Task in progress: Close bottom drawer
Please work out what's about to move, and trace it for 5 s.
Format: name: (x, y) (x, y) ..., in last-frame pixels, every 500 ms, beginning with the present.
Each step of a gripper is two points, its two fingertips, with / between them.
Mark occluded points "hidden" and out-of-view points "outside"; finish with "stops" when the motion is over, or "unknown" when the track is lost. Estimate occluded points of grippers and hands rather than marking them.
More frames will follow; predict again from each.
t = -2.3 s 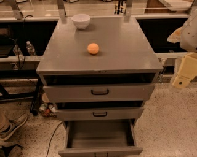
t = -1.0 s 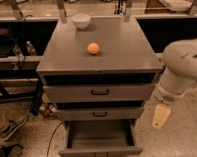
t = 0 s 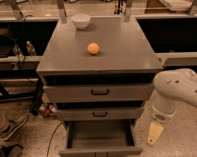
robot gripper: (150, 146)/(149, 143) (141, 154)/(140, 153) (136, 156)/(135, 156) (133, 156)/(132, 156) (133, 156)/(132, 156) (132, 156)/(131, 156) (130, 156)/(129, 156) (129, 156)/(127, 156) (127, 156)/(125, 156) (125, 156)/(124, 156) (123, 156)/(122, 156)

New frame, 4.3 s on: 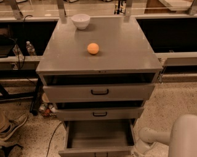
gray drawer with black handle: (100, 138) (100, 138) (100, 138) (100, 137) (100, 135) (100, 134) (100, 131) (100, 126) (99, 124) (99, 124) (99, 122)
robot gripper: (126, 156)/(124, 156) (124, 156)/(122, 156) (122, 156)/(120, 156) (120, 156)/(119, 156) (119, 156)/(118, 155) (118, 156)/(117, 153) (116, 152)/(114, 149) (113, 146)/(111, 143) (112, 143)/(110, 140) (112, 141)/(110, 138) (114, 137)/(113, 133)

